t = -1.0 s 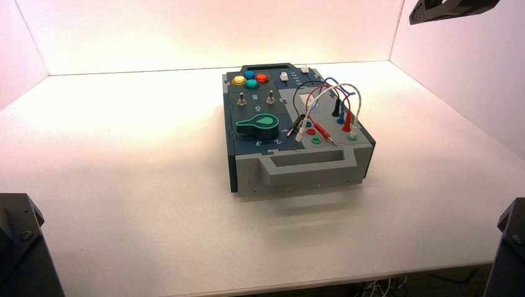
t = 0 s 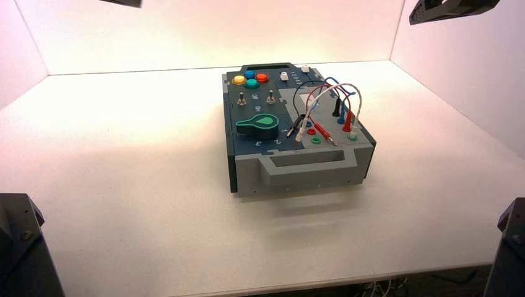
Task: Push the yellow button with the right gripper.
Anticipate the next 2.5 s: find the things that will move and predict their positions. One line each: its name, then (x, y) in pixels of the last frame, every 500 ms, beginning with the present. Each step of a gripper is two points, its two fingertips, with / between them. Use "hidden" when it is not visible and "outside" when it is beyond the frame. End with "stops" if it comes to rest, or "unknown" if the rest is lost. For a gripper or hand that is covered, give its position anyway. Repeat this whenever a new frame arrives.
robot's left gripper: (132, 0)/(132, 0) (192, 37)/(192, 37) (237, 52)/(237, 52) (241, 66)/(241, 66) (237, 72)/(237, 72) (235, 74)/(235, 74)

